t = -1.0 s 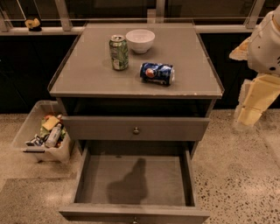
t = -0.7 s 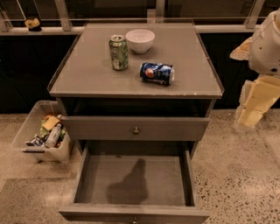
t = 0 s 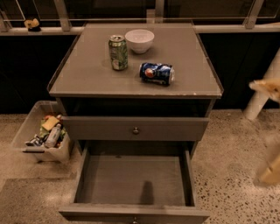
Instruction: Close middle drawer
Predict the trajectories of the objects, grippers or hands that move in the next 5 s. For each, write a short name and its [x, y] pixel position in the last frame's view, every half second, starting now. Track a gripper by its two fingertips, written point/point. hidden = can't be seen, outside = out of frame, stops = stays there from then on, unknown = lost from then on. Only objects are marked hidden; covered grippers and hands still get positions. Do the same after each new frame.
robot gripper: [250, 85]/[260, 182] [257, 148]/[265, 212] [252, 205]/[262, 222] [251, 221]/[262, 222] outside outside outside outside outside outside [196, 222]/[209, 222]

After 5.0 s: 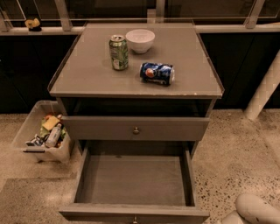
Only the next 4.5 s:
gray wooden drawer with metal knob: [135, 180] [135, 180] [135, 178] [135, 175] [136, 171] [136, 168] [136, 155] [137, 154] [137, 151] [137, 145]
robot gripper: [196, 222]/[209, 222] [189, 220]/[204, 222] [192, 218]/[205, 222] [191, 214]/[204, 222] [190, 209]/[204, 222] [190, 204]/[204, 222] [189, 188]/[204, 222] [188, 186]/[202, 221] [186, 180]/[198, 213] [186, 171]/[195, 204]

